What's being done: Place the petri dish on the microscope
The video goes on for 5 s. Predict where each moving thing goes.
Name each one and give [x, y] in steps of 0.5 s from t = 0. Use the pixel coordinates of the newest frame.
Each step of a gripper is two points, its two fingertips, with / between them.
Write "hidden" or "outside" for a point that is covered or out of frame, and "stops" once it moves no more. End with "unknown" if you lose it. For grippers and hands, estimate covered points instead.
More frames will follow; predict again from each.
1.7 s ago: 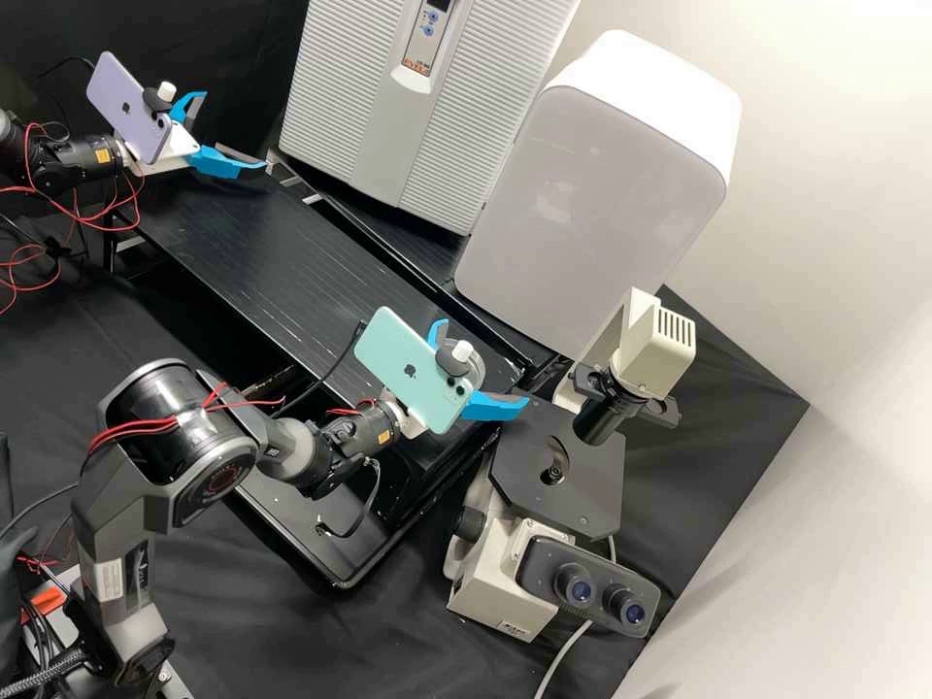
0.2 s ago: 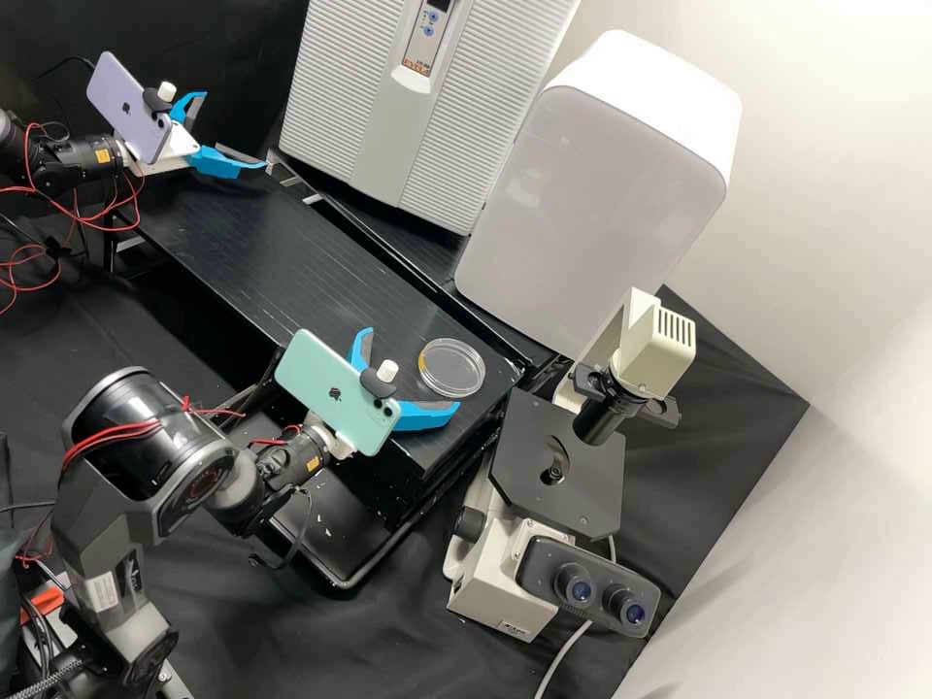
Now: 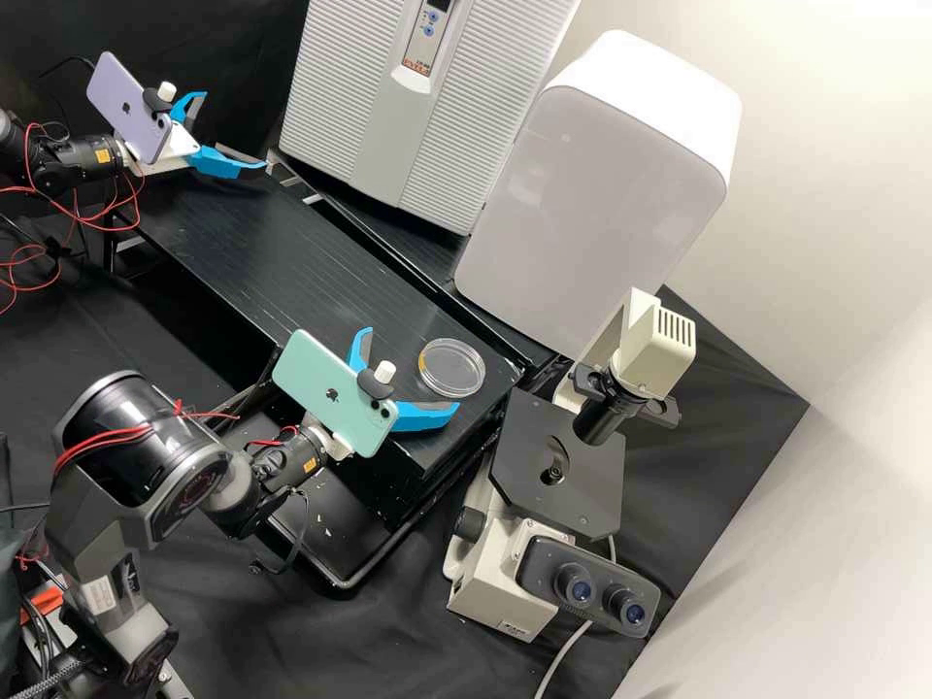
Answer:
right gripper: [371, 328]/[459, 403] [370, 323]/[459, 397] [384, 331]/[470, 402] [389, 328]/[475, 400] [390, 323]/[476, 395] [393, 319]/[479, 391] [398, 326]/[483, 400] [405, 334]/[488, 411] [412, 336]/[494, 415] [416, 332]/[497, 410] [418, 328]/[493, 399]

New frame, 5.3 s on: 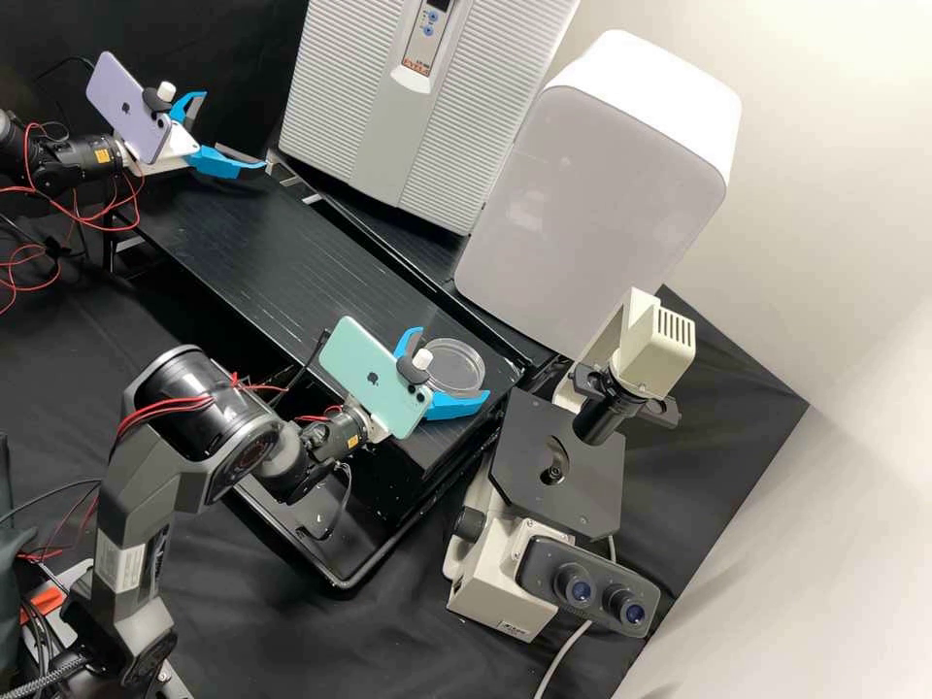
clear petri dish: [451, 368] [451, 368] [451, 369] [450, 371] [472, 398] [469, 399] [469, 400] [469, 389] [474, 386] [492, 413] [508, 418]
right gripper: [422, 328]/[489, 393] [431, 333]/[486, 386] [430, 334]/[486, 387] [430, 336]/[485, 389] [454, 358]/[507, 419] [449, 364]/[504, 419] [448, 364]/[505, 420] [449, 351]/[504, 410] [454, 348]/[510, 408] [476, 374]/[528, 438] [490, 379]/[543, 443]

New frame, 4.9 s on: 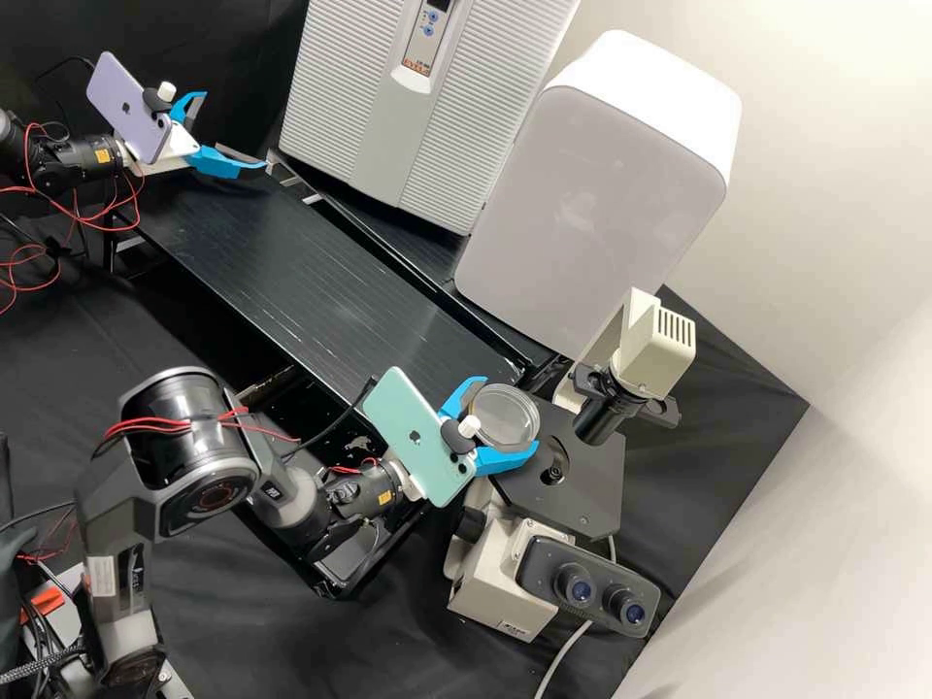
clear petri dish: [504, 418] [523, 419] [533, 428] [541, 431] [544, 425] [543, 424] [516, 427] [514, 433] [520, 440] [536, 431] [521, 425]
right gripper: [486, 379]/[539, 443] [507, 380]/[558, 444] [517, 387]/[567, 452] [524, 390]/[574, 455] [526, 385]/[578, 449] [526, 386]/[578, 448] [499, 388]/[550, 452] [498, 392]/[549, 460] [505, 397]/[556, 469] [520, 387]/[571, 459] [504, 384]/[558, 449]

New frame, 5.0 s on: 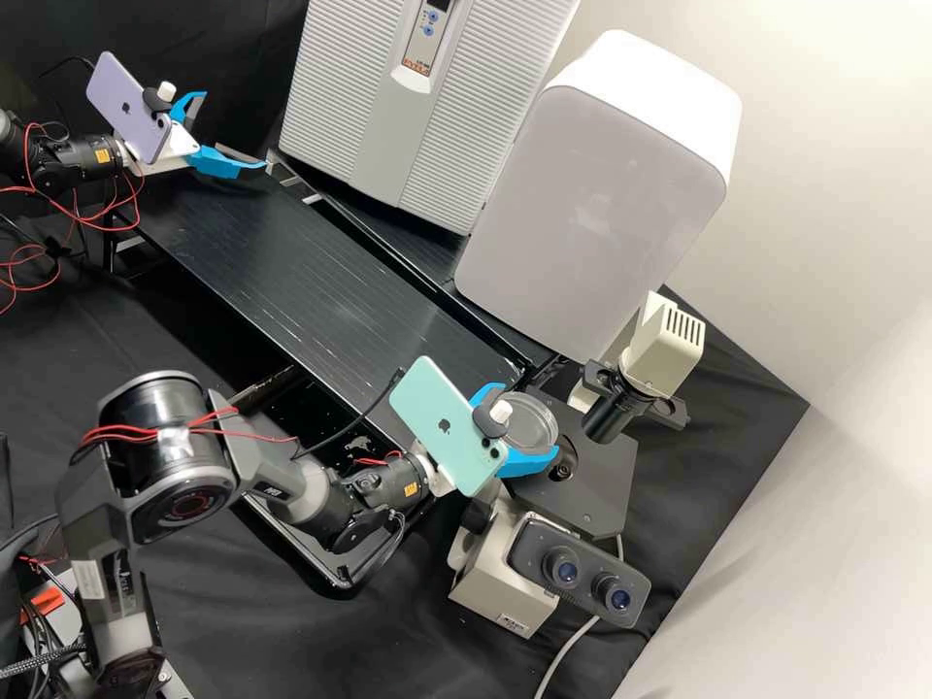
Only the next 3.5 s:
clear petri dish: [521, 425] [532, 432] [546, 437] stops
right gripper: [504, 384]/[558, 449] [514, 392]/[567, 456] [528, 398]/[581, 462] [532, 399]/[585, 462] [529, 398]/[587, 463] [515, 393]/[590, 473] [501, 400]/[574, 501] [473, 382]/[549, 494]

